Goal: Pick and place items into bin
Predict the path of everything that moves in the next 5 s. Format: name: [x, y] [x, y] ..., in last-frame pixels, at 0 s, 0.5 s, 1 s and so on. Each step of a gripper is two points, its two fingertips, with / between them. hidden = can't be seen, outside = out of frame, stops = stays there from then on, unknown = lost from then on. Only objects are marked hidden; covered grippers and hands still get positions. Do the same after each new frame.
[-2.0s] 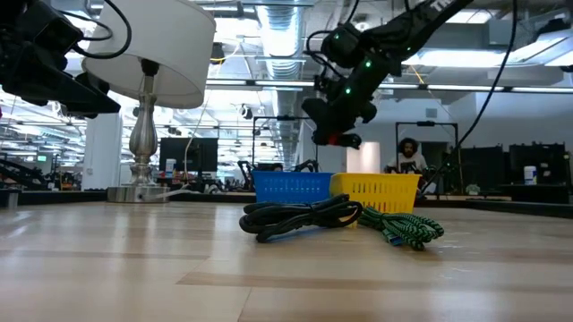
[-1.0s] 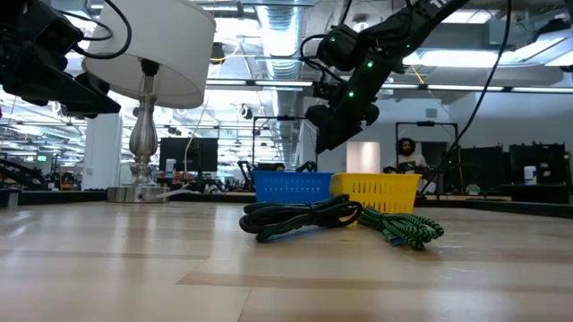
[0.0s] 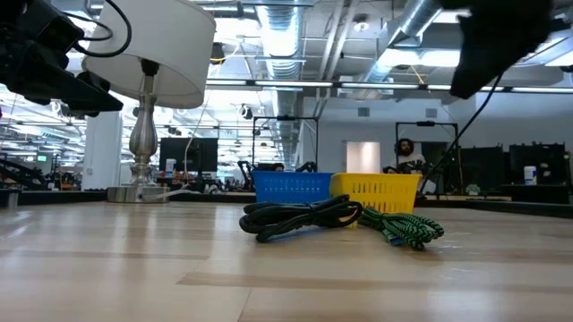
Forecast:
black coiled cable: [300, 217] [300, 217] [300, 217] [300, 217] [300, 217] [300, 217] [300, 217] [300, 217] [309, 219] [311, 216] [315, 124]
green braided cable: [400, 227] [400, 227] [400, 227] [400, 227] [400, 227] [400, 227] [400, 227] [400, 227] [402, 227] [430, 230] [441, 231]
robot's left gripper: [120, 106]/[98, 97] [125, 100]/[107, 88] [137, 71]/[123, 47] [130, 35]/[106, 4] outside [233, 58]/[229, 30] [283, 122]/[297, 96] [291, 188]/[311, 169] [314, 235]/[339, 225] [329, 235]/[341, 234] [337, 102]/[340, 107]
robot's right gripper: [456, 96]/[462, 98] [422, 80]/[434, 86] [417, 94]/[429, 99] [412, 103]/[424, 104] [416, 106]/[428, 106] [431, 107]/[440, 107] [456, 99]/[463, 99] [505, 85]/[506, 92] [515, 81]/[514, 92] [511, 88]/[510, 95] [460, 110]/[467, 109]

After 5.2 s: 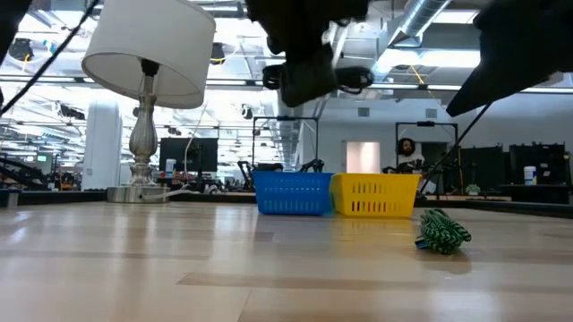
black coiled cable: [318, 78] [300, 131] [299, 142] hidden hidden hidden hidden hidden hidden hidden hidden
robot's left gripper: [326, 77]/[327, 82] [302, 132]/[302, 136] [306, 138]/[308, 145] [311, 126]/[313, 135] [316, 134]/[319, 144] [358, 133]/[365, 137] [319, 106]/[323, 111] outside outside outside outside
robot's right gripper: [452, 114]/[460, 110] [458, 109]/[466, 103] [449, 112]/[458, 104] [449, 112]/[458, 104] [481, 123]/[491, 118] outside outside [382, 29]/[384, 49] [433, 162]/[414, 161] [440, 171]/[416, 166] [455, 254]/[428, 245]

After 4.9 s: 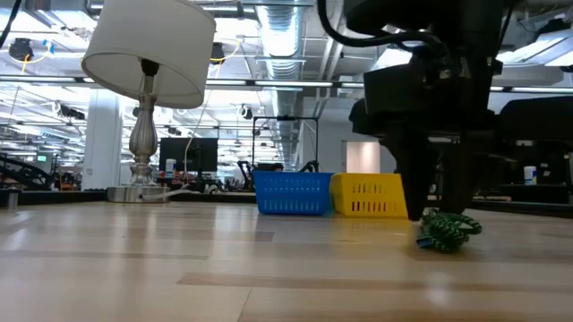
green braided cable: [447, 231] [401, 214] [331, 87] [321, 99] hidden hidden hidden hidden hidden hidden hidden
robot's left gripper: outside outside outside outside outside outside outside outside outside outside [135, 2]/outside
robot's right gripper: [451, 243]/[424, 234] [424, 219]/[422, 219] [349, 102]/[349, 102] [332, 101]/[332, 101] [342, 128]/[342, 127] [330, 131]/[331, 130] [321, 127]/[323, 127] [263, 12]/[263, 16] outside outside outside

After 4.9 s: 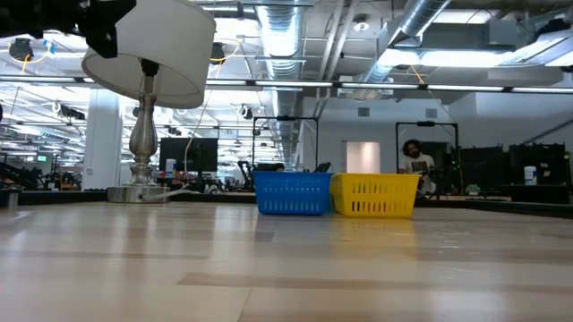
robot's left gripper: outside [136, 6]/outside [145, 31]/[134, 17] [148, 55]/[138, 42] [148, 77]/[138, 65] stops
robot's right gripper: outside outside outside [503, 27]/[493, 32] [497, 43]/[488, 49] stops

